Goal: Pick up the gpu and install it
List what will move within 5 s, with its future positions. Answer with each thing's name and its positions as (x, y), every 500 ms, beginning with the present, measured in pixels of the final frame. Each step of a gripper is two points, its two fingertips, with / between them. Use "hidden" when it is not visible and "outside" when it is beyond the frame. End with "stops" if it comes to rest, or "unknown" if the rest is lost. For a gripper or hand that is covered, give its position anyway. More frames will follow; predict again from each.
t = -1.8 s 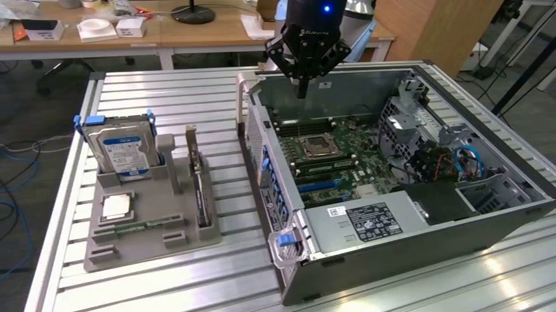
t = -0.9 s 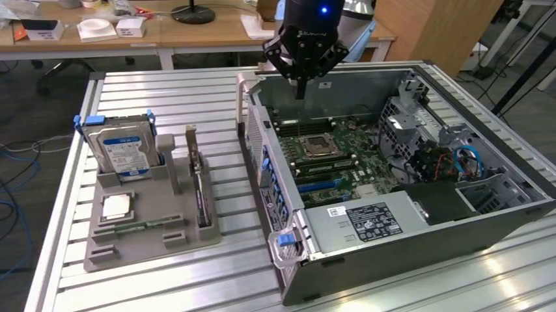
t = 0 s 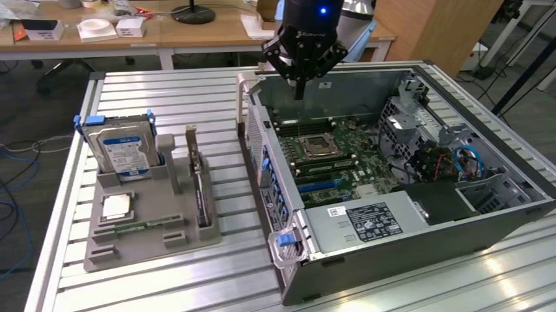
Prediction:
gripper: (296, 98)/(296, 98) (295, 98)/(295, 98) (290, 102)/(289, 102) (287, 103)/(287, 103) (287, 103)/(286, 103) (286, 103)/(286, 103) (284, 103)/(284, 103) (281, 104)/(281, 104) (278, 104)/(278, 104) stops

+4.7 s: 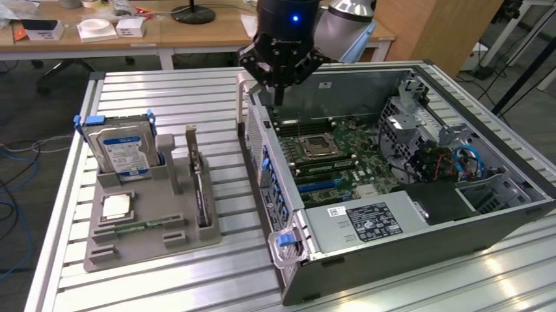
gripper: (276, 104)/(275, 104) (274, 104)/(273, 104) (271, 105)/(271, 105) (268, 105)/(268, 105) (265, 105)/(264, 105) (262, 106)/(261, 106) (259, 106)/(258, 106) (256, 106)/(255, 106) (253, 106)/(253, 106) (249, 107)/(249, 107) (246, 107)/(246, 107)

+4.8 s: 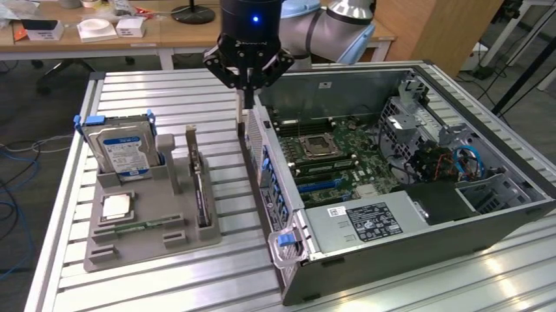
gripper: (247, 107)/(247, 107) (245, 107)/(244, 107) (243, 108)/(242, 108) (241, 108)/(241, 108) (239, 108)/(239, 108) (237, 108)/(237, 108) (235, 109)/(235, 109) (233, 109)/(233, 109) (232, 109)/(231, 109) stops

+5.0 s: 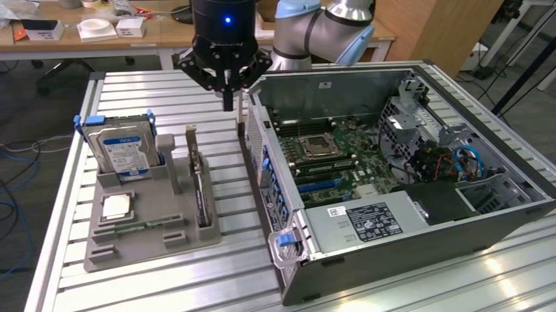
gripper: (227, 109)/(227, 109) (225, 110)/(225, 110) (223, 110)/(223, 110) (221, 110)/(220, 110) (219, 110)/(219, 110) (219, 111)/(218, 111) (218, 111)/(218, 111) (217, 111)/(217, 111) (213, 112)/(212, 112) stops

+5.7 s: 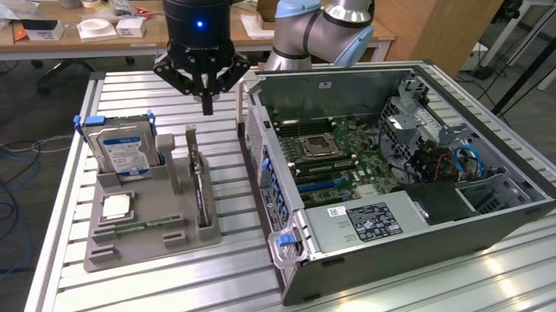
gripper: (208, 113)/(207, 113) (205, 114)/(204, 114) (199, 116)/(199, 116) (195, 117)/(194, 117) (194, 117)/(194, 117) (199, 117)/(189, 117) (204, 116)/(184, 118) (207, 117)/(182, 119) (207, 120)/(182, 122) stops

